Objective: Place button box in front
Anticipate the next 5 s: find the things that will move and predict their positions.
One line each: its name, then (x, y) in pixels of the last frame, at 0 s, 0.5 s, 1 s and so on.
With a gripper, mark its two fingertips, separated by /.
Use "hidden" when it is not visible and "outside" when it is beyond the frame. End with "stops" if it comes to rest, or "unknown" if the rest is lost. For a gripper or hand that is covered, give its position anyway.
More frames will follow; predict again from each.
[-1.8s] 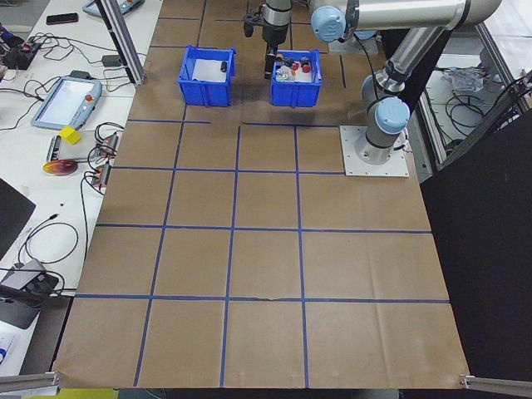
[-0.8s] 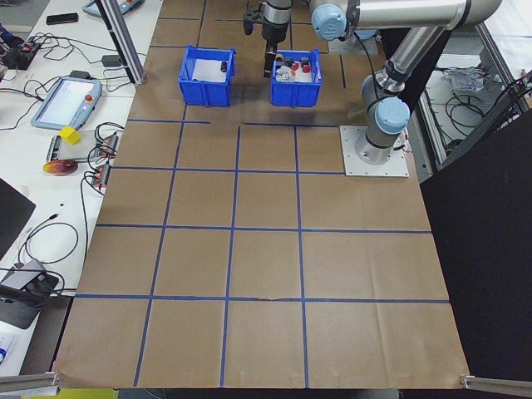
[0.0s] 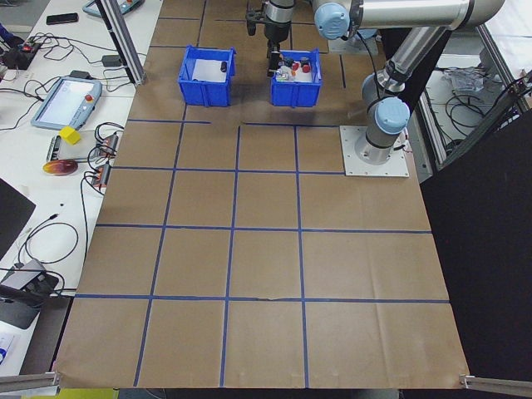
blue bin with buttons: (296, 78) (296, 78) (296, 78) (296, 78) (296, 78) (296, 78) (296, 78) (297, 78) (292, 78) (285, 79) (262, 77)
blue bin with white liner: (206, 76) (206, 76) (206, 76) (206, 76) (206, 76) (206, 76) (206, 76) (206, 76) (202, 60) (197, 35) (203, 22)
left gripper: outside outside outside (205, 32)/(227, 36) (209, 42)/(230, 46) (213, 57)/(234, 59) (218, 72)/(238, 73) (221, 70)/(232, 71) (220, 53)/(227, 54) (216, 26)/(223, 27) outside
right gripper: (269, 76)/(274, 72) (280, 70)/(293, 70) (290, 64)/(312, 68) (305, 64)/(329, 68) (308, 65)/(332, 68) (307, 67)/(330, 69) (305, 69)/(327, 70) (309, 70)/(323, 70) (309, 70)/(318, 71) (306, 70)/(314, 71) (284, 69)/(291, 70)

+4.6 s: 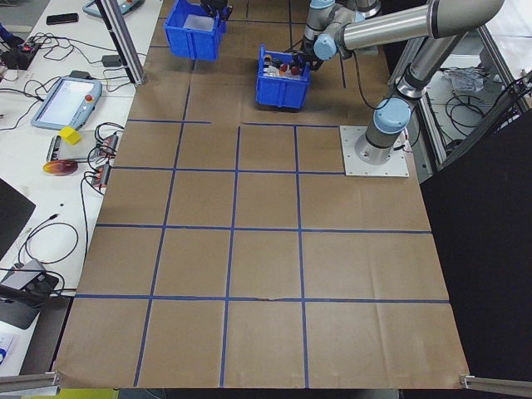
blue bin with buttons: (283, 79) (254, 77) (225, 75) (196, 72) (201, 70) stops
blue bin with white liner: (195, 28) (206, 19) (218, 10) (229, 1) (232, 1) (235, 1) (240, 1) (247, 4) (254, 10) (260, 21) (266, 32)
left gripper: (215, 18)/(222, 20) outside outside outside outside outside outside outside outside outside (287, 20)/(293, 20)
right gripper: (305, 70)/(313, 71) (276, 68)/(283, 69) (247, 67)/(254, 68) (218, 66)/(225, 67) (221, 63)/(228, 64) (223, 63)/(230, 64) (223, 64)/(231, 65) (221, 61)/(234, 62) (224, 58)/(239, 59) (237, 57)/(246, 56) (250, 57)/(254, 53)

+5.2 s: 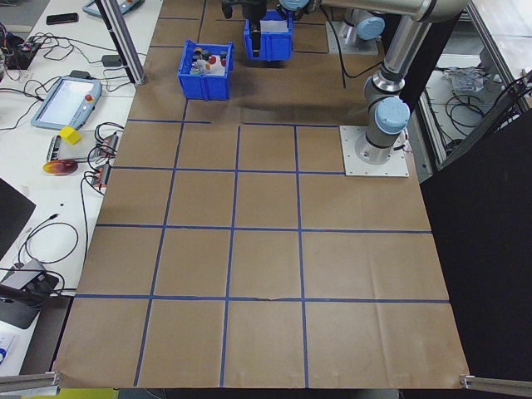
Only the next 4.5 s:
blue bin with white liner: (269, 36) (272, 46) (276, 56) (279, 67) stops
left gripper: (287, 20)/(293, 20) (289, 32)/(296, 32) (292, 44)/(299, 44) (294, 57)/(303, 57) (289, 41)/(303, 43) (285, 27)/(303, 30) outside outside outside outside
right gripper: (255, 57)/(257, 52) (260, 59)/(262, 55) (265, 62)/(266, 57) stops

